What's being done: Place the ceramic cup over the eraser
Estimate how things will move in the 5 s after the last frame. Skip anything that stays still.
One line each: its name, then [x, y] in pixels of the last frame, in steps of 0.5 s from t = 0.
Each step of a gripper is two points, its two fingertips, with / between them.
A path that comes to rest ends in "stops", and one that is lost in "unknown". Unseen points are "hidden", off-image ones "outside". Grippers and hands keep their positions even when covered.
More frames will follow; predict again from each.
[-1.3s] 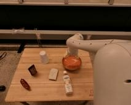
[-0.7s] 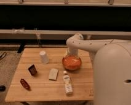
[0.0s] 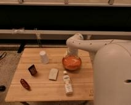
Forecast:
robot's right gripper: [65, 57]/[77, 57] [65, 57]/[77, 57] [65, 57]/[77, 57] [59, 55]/[71, 54] [47, 56]/[60, 52] [41, 58]/[52, 52] [37, 57]/[48, 51] [36, 57]/[47, 51] [38, 58]/[48, 51] [41, 57]/[46, 54] [42, 52]/[43, 51]

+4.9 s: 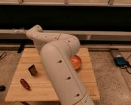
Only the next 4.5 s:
white ceramic cup: hidden [42, 54] [40, 59] [36, 66] [35, 66] [34, 66] [33, 67] [33, 68] [33, 70] [34, 71]
robot's right gripper: [43, 53]/[43, 52] [40, 50]/[41, 50] [38, 56]/[39, 55] [33, 62]/[34, 62] [29, 63]/[29, 62] [29, 62]/[30, 62] [29, 65]/[30, 64] [27, 71]/[32, 63] [25, 73]/[33, 61] [25, 73]/[33, 60]

